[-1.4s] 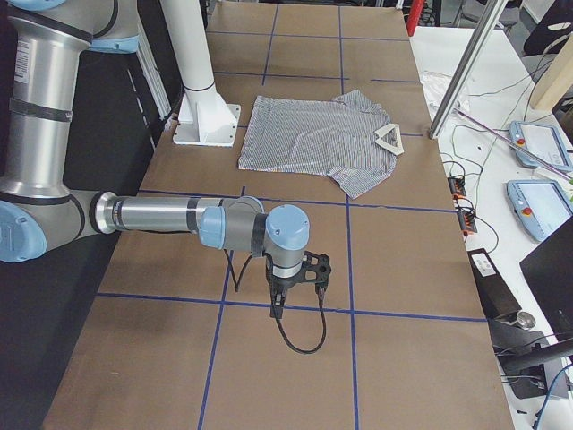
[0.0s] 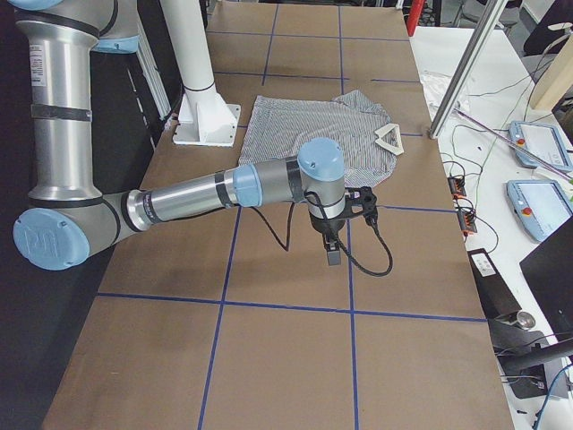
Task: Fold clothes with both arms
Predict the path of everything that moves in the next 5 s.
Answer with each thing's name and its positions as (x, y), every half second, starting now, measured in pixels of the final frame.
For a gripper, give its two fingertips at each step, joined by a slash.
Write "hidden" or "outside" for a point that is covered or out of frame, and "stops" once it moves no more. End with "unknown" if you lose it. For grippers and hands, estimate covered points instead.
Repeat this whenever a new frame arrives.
robot's right gripper: (330, 230)/(335, 261) (350, 201)/(359, 229) (363, 176)/(367, 198) (364, 176)/(365, 196) (359, 180)/(359, 195) (356, 186)/(356, 198) (356, 188)/(356, 200) (355, 190)/(355, 200) (356, 189)/(356, 189) (357, 159)/(357, 159) (361, 147)/(361, 147)

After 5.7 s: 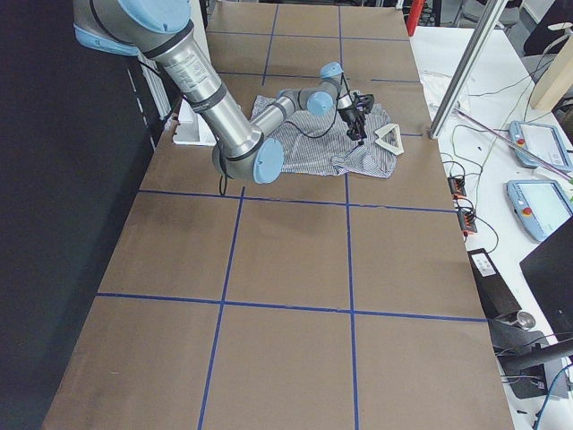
robot's left gripper: outside outside outside outside (350, 9)/(342, 15) (357, 42)/(356, 47) (365, 70)/(365, 75) (362, 83)/(362, 88) (359, 88)/(359, 93) (357, 90)/(357, 95) (357, 92)/(356, 95)
robot's right gripper: (365, 137)/(362, 144) (366, 127)/(362, 141) (367, 122)/(363, 138) (365, 133)/(363, 148) (366, 146)/(369, 163) (358, 158)/(362, 178) (357, 161)/(361, 182) (356, 164)/(360, 185) stops

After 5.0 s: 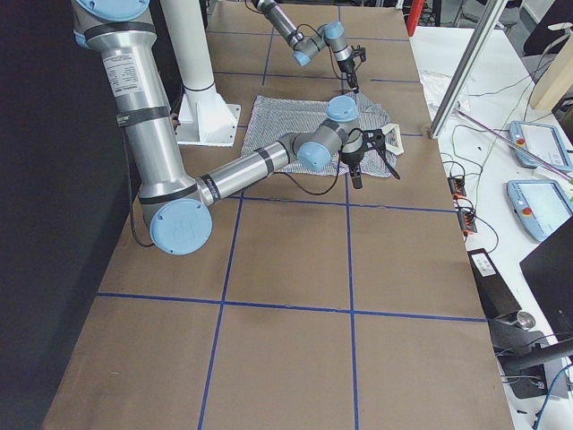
robot's left gripper: (357, 92)/(356, 95) (357, 92)/(357, 93) (357, 92)/(357, 92) (359, 107)/(359, 107) (355, 109)/(355, 116) (343, 93)/(341, 104) (322, 83)/(318, 91) (304, 82)/(299, 90) (296, 81)/(290, 90) stops
robot's right gripper: (355, 167)/(359, 188) (355, 166)/(359, 187) (355, 166)/(359, 187) (356, 166)/(359, 187) (355, 165)/(359, 187) (350, 158)/(350, 179) (308, 148)/(303, 168) (272, 148)/(265, 165) (255, 150)/(247, 164) (251, 153)/(243, 163) (249, 156)/(241, 166)

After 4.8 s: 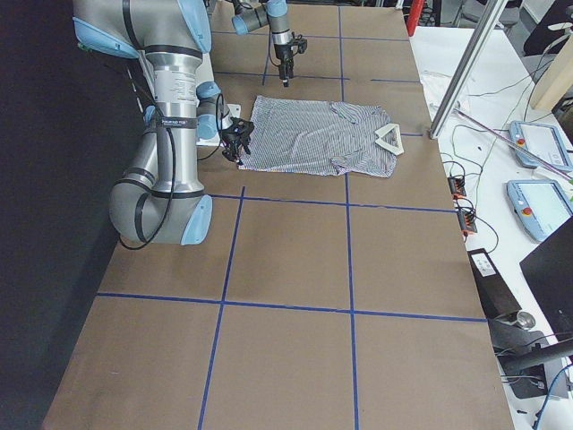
robot's left gripper: (292, 81)/(287, 89) (292, 81)/(287, 89) (292, 81)/(287, 89) (291, 80)/(287, 88) (291, 80)/(286, 88) (288, 82)/(283, 90) (270, 90)/(267, 98) (258, 97)/(257, 103) stops
robot's right gripper: (249, 155)/(242, 165) (246, 158)/(238, 167) (242, 160)/(235, 169) (241, 162)/(235, 170) (241, 165)/(240, 165) (249, 157)/(249, 157) (247, 151)/(247, 151) stops

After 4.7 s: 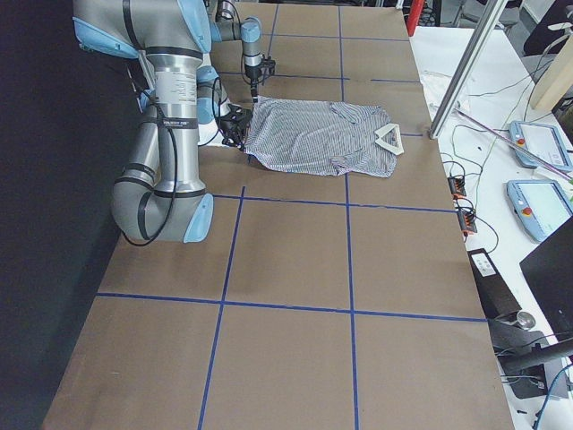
striped polo shirt: (321, 137) (321, 137) (316, 133) (300, 125) (309, 128) (320, 131) (328, 133) (331, 133) stops
robot's left gripper: (257, 99)/(256, 104) (257, 101)/(257, 102) (258, 93)/(258, 93) (247, 59)/(247, 59) (255, 54)/(255, 54) (295, 56)/(295, 57) (334, 70)/(334, 70) (354, 81)/(354, 81) (359, 92)/(359, 92) (356, 92)/(356, 94) (346, 79)/(342, 88)
robot's right gripper: (244, 151)/(243, 151) (243, 151)/(243, 151) (242, 148)/(242, 148) (231, 129)/(231, 129) (241, 122)/(241, 122) (287, 121)/(287, 121) (329, 136)/(329, 136) (354, 155)/(354, 155) (357, 164)/(357, 164) (357, 165)/(356, 168) (360, 154)/(356, 170)

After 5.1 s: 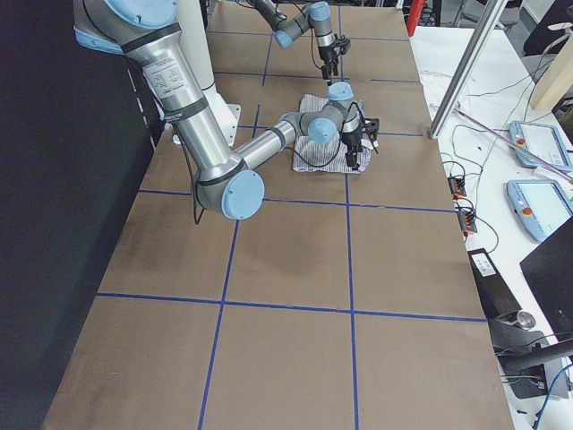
striped polo shirt: (332, 134) (332, 134) (332, 134) (335, 129) (337, 123) (340, 118) (351, 109) (356, 109) stops
robot's left gripper: (341, 78)/(335, 87) (315, 87)/(310, 95) (305, 98)/(302, 101) (303, 100)/(302, 101) (309, 94)/(308, 95) (340, 79)/(340, 79) (375, 80)/(375, 80) (387, 77)/(387, 78) (389, 64)/(384, 73) stops
robot's right gripper: (360, 153)/(356, 170) (359, 154)/(356, 170) (360, 154)/(356, 171) (360, 155)/(356, 172) (360, 156)/(356, 172) (360, 156)/(355, 173) (359, 154)/(355, 171) (356, 151)/(351, 168) (357, 137)/(350, 152) (359, 131)/(354, 138) (357, 133)/(352, 141)

